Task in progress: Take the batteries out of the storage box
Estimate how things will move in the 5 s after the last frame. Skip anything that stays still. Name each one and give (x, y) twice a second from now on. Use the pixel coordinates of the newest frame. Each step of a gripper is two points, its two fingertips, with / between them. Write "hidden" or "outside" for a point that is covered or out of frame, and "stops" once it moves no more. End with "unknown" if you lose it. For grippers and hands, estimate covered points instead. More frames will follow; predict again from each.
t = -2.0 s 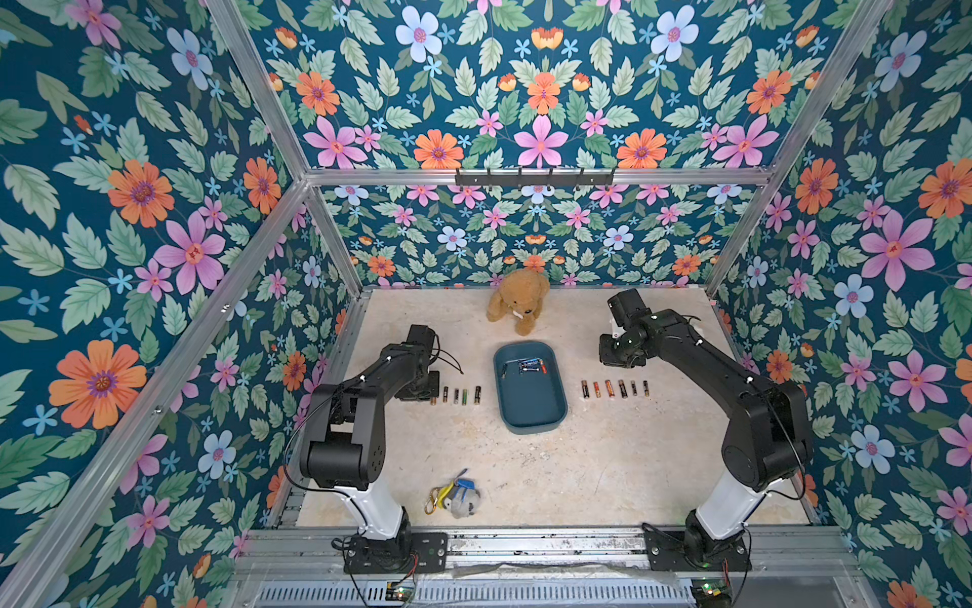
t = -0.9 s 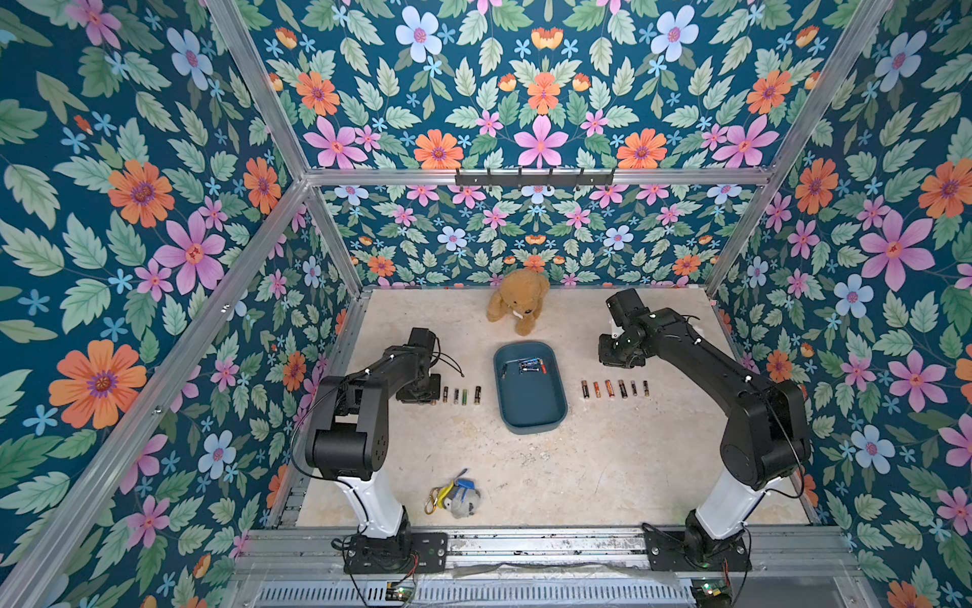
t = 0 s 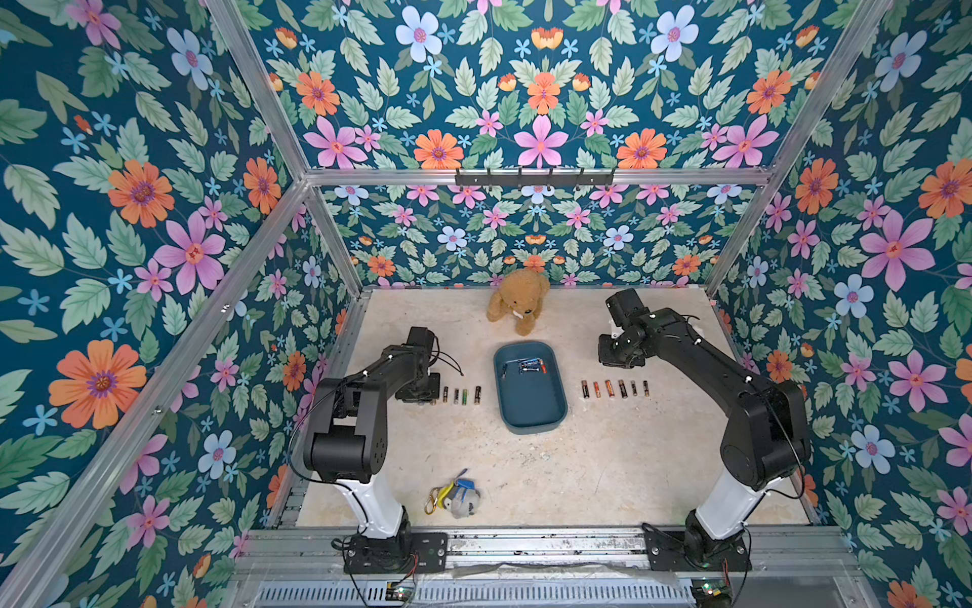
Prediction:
right gripper: (611, 362)/(621, 362) (607, 362)/(618, 362) (582, 358)/(593, 357) (557, 354)/(567, 352) (547, 353)/(557, 350) stops

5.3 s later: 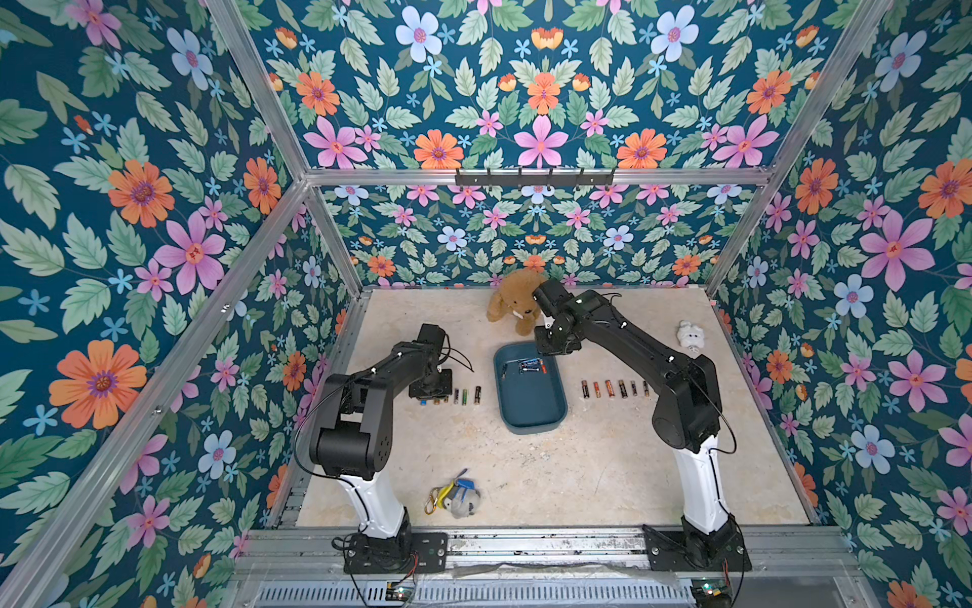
right gripper: (548, 353)/(559, 350) (546, 353)/(557, 350) (538, 362)/(548, 358) (530, 370)/(539, 365) stops

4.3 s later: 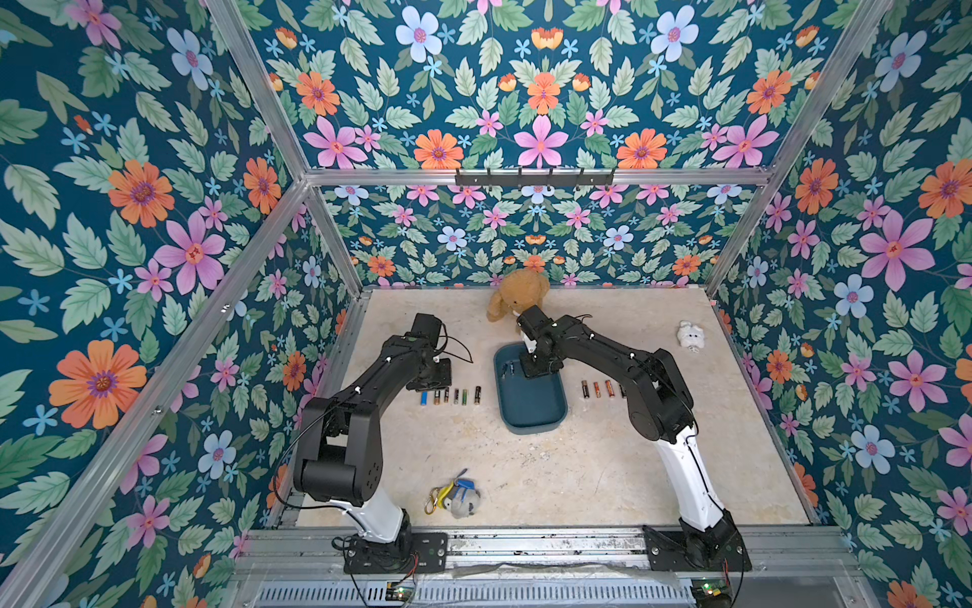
left gripper: (431, 386)/(440, 386) (431, 386)/(440, 386) (432, 386)/(441, 386) (433, 384)/(442, 384) (435, 382)/(444, 382) (436, 382)/(445, 382) (442, 383)/(451, 383) (446, 385)/(456, 385) stops
right gripper: (532, 374)/(539, 371) (530, 373)/(537, 369) (528, 373)/(536, 368) (529, 374)/(535, 370) (532, 374)/(538, 371) (543, 368)/(549, 365) (583, 385)/(589, 383) (596, 415)/(602, 415) (594, 432)/(600, 432) stops

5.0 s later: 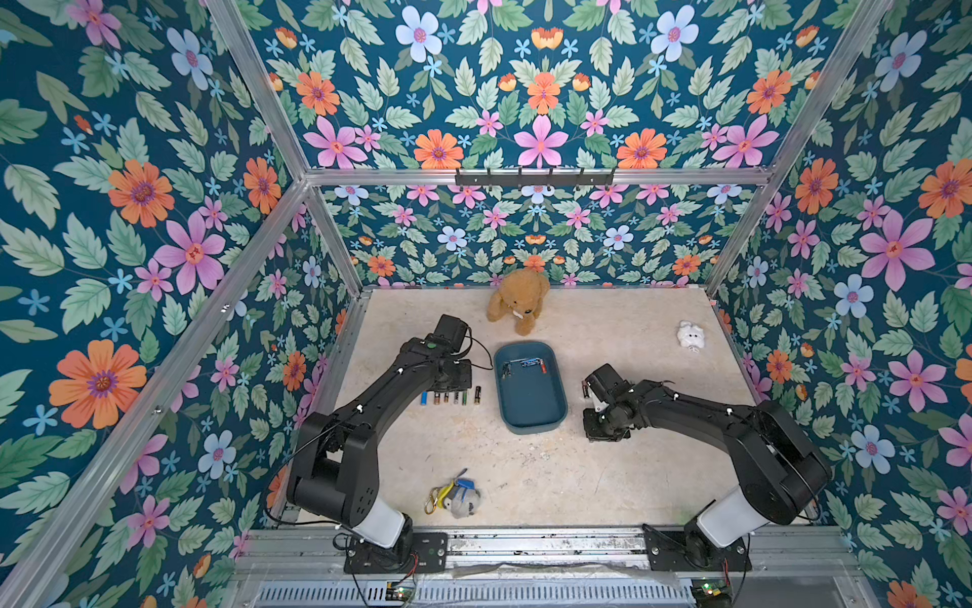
left gripper: (451, 388)/(460, 388) (474, 378)/(483, 379) (498, 369)/(507, 370) (521, 360)/(530, 362) (525, 364)/(534, 367) (524, 365)/(533, 369) (524, 365)/(533, 370) (525, 366)/(532, 371) (530, 365)/(536, 369) stops
right gripper: (591, 433)/(600, 433) (598, 422)/(607, 422) (606, 410)/(615, 411) (614, 398)/(623, 400) (625, 398)/(634, 401) stops

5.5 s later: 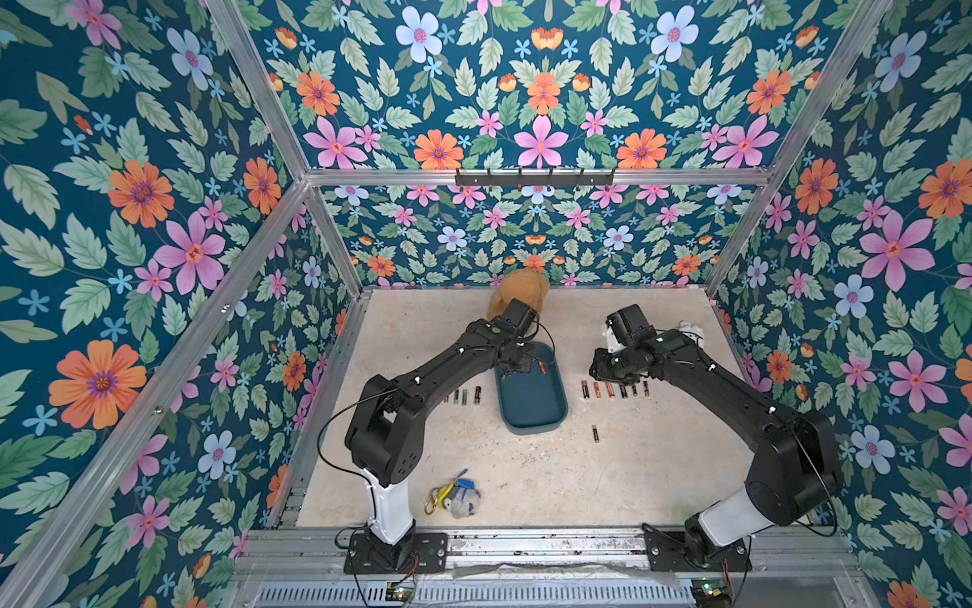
left gripper: (513, 366)/(519, 368) (483, 394)/(489, 395) (474, 416)/(480, 416) (474, 424)/(480, 424) (474, 427)/(480, 427) (473, 425)/(481, 425) (469, 418)/(478, 418) (463, 408)/(472, 408) stops
right gripper: (604, 377)/(614, 378) (591, 369)/(600, 370) (589, 369)/(598, 369) (589, 370)/(598, 370) (589, 371)/(598, 371) (589, 371)/(598, 371) (575, 367)/(584, 366) (550, 360)/(559, 358) (539, 361)/(548, 358) (538, 368)/(547, 365) (538, 371)/(547, 368)

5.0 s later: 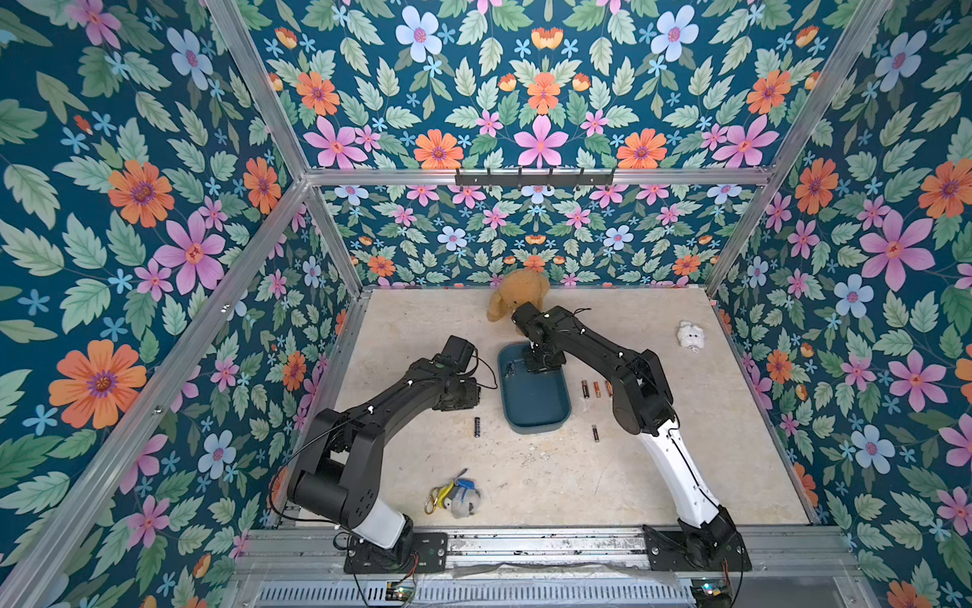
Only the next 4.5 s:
right gripper: (538, 371)/(547, 368) (539, 371)/(545, 368) (541, 372)/(547, 369) (548, 372)/(554, 371) (584, 396)/(590, 396) (609, 423)/(615, 423) (607, 429)/(613, 429) stops

